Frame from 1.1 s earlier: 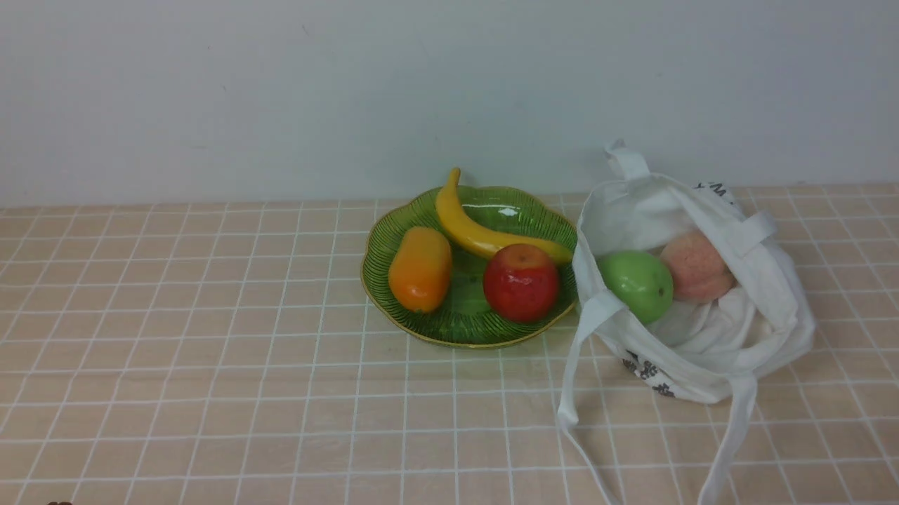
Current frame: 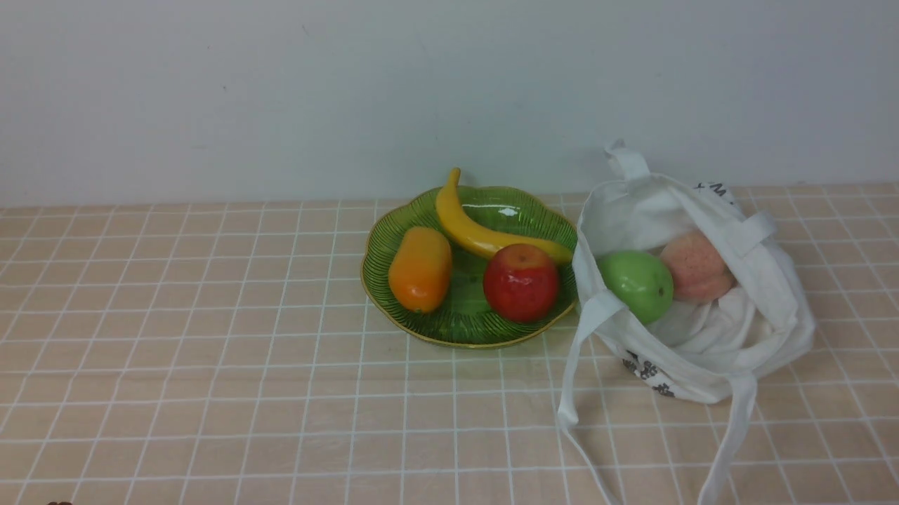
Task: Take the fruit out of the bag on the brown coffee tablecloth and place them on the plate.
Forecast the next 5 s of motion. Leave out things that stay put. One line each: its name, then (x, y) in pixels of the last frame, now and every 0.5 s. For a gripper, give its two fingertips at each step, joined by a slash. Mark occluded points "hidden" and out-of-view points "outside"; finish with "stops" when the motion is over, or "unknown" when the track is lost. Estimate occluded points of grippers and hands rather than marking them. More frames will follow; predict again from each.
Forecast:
green apple: (634, 288) (634, 288) (634, 288) (634, 288) (634, 288) (634, 288) (635, 289) (648, 278) (670, 255) (692, 223) (653, 160)
robot's right gripper: outside outside outside outside outside (763, 260)/(787, 260) (619, 256)/(682, 247) (611, 271)/(663, 265) (612, 270)/(664, 264) (661, 188)/(722, 176) (643, 104)/(704, 106)

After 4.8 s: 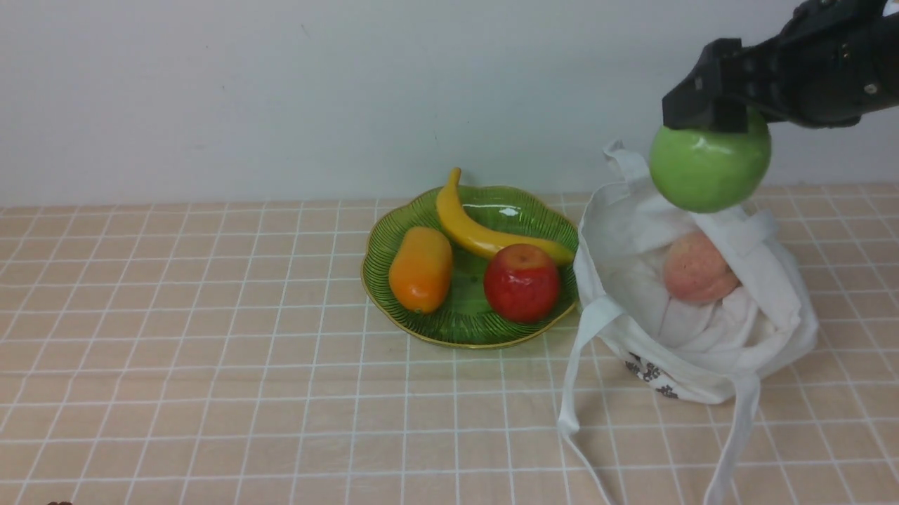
green apple: (709, 157) (541, 166) (471, 227) (467, 247) stops
robot's right gripper: (676, 111)/(742, 107) (518, 123)/(567, 121) (444, 196)/(489, 181) (454, 161)/(507, 129) (689, 75)/(697, 69) outside outside outside outside outside outside

